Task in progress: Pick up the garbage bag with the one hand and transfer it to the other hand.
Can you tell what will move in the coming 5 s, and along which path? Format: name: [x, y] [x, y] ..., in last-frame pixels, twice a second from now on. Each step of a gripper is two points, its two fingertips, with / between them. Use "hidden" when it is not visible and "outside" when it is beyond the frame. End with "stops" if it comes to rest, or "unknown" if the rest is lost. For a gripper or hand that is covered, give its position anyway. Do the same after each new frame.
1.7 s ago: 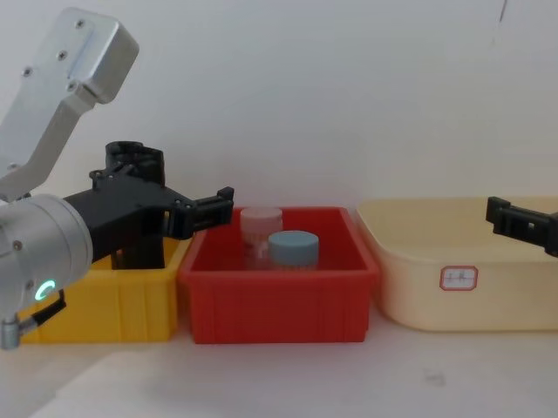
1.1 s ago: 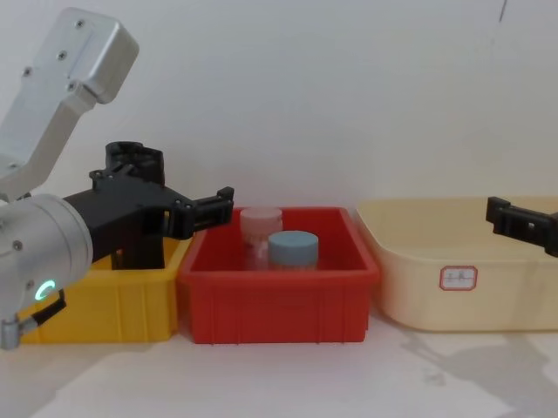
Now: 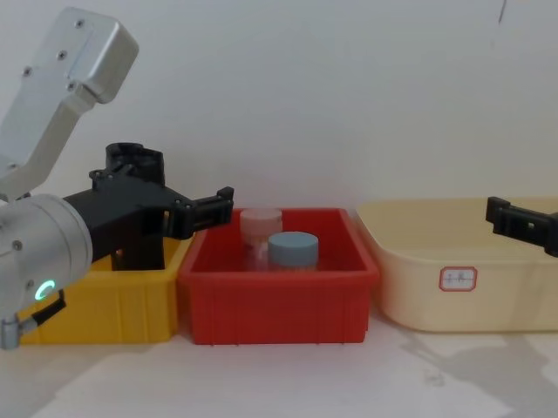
black garbage bag roll: [138, 233] [138, 233] [138, 233] [138, 233] [138, 233] [138, 233] [137, 233] [136, 232] [141, 203] [152, 131] [184, 98]
robot's left gripper: [162, 166]/[234, 195] [142, 170]/[215, 198] [84, 174]/[159, 201] [78, 163]/[151, 182] [96, 178]/[165, 189] [105, 181]/[173, 192] [118, 189]/[179, 199] [136, 193]/[173, 198] [137, 179]/[171, 183] [144, 97]/[179, 100] [181, 42]/[215, 44]
robot's right gripper: [489, 198]/outside [489, 198]/outside [489, 198]/outside [489, 198]/outside [489, 198]/outside [489, 198]/outside [489, 198]/outside [489, 198]/outside [474, 168]/[551, 155] [423, 103]/[491, 91] [367, 88]/[425, 73]

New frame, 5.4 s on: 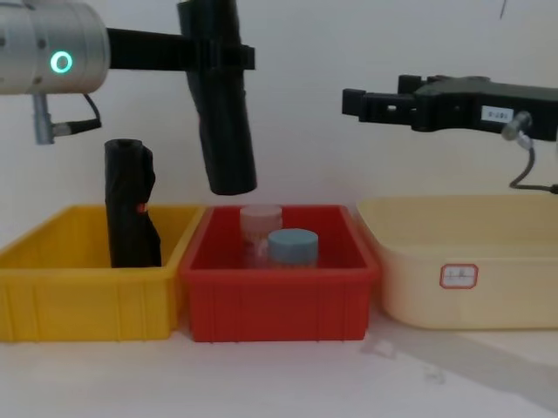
black garbage bag roll: [221, 91] [247, 83] [258, 82] [265, 82] [269, 84] [269, 91] [275, 95] [284, 93] [289, 92] [292, 89] [295, 84]
robot's left gripper: [222, 55]/[256, 56] [254, 49]/[286, 51] [266, 45]/[298, 46] [273, 50]/[306, 48] [269, 44]/[302, 41] [268, 55]/[301, 50] [271, 62]/[303, 56] [283, 57]/[316, 50] [290, 56]/[323, 49] [292, 56]/[324, 49] [282, 59]/[337, 46]
robot's right gripper: [342, 93]/[396, 76] [316, 119]/[365, 100] [305, 136]/[353, 117] [290, 138]/[338, 120] [263, 149]/[311, 130] [264, 148]/[313, 131] [259, 153]/[308, 136] [250, 161]/[299, 144] [255, 160]/[286, 149] [259, 159]/[281, 151] [264, 151]/[287, 143]

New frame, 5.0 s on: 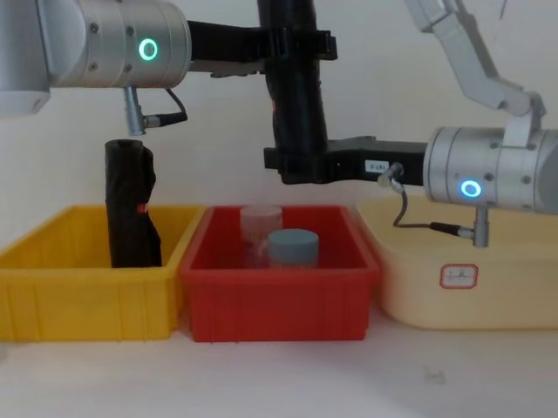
black garbage bag roll: [295, 84] [331, 67] [380, 64] [414, 159] [444, 236] [458, 242] [463, 245] stops
robot's left gripper: [282, 59]/[337, 46] [258, 51]/[320, 30] [225, 43]/[286, 15] [178, 66]/[242, 45] [134, 103]/[200, 91] [117, 116]/[184, 107] [111, 120]/[179, 113] stops
robot's right gripper: [264, 151]/[287, 143] [305, 131]/[328, 126] [356, 132]/[378, 127] [404, 151]/[426, 142] [425, 164]/[460, 149] [426, 169]/[474, 148] [397, 169]/[440, 148] [334, 174]/[371, 153] [276, 193]/[310, 173] [261, 221]/[294, 199] [259, 242]/[290, 215]

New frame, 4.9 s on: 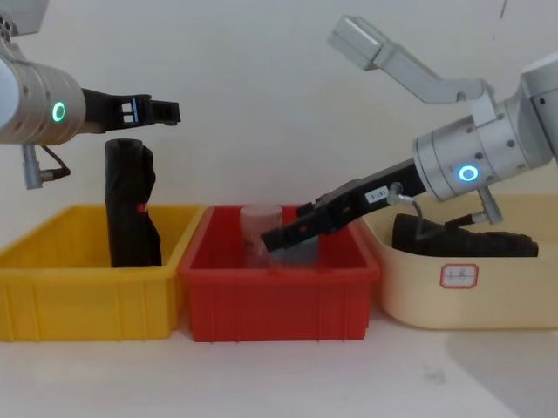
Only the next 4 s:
toothpick jar with blue lid: [293, 273] [293, 273] [298, 239] [303, 206] [360, 138] [416, 256] [427, 265] stops
robot's left gripper: [109, 121]/[177, 114] [109, 121]/[177, 114] [109, 121]/[177, 114] [109, 121]/[177, 114] [109, 121]/[177, 114] [109, 121]/[177, 114] [125, 118]/[192, 111] [161, 123]/[225, 115] [174, 124]/[236, 116]
robot's right gripper: [259, 238]/[291, 212] [261, 248]/[287, 222] [266, 237]/[285, 218] [277, 170]/[299, 156] [340, 99]/[363, 91] [397, 128]/[427, 115] [413, 125]/[456, 106] [390, 125]/[446, 105] [387, 122]/[449, 103]

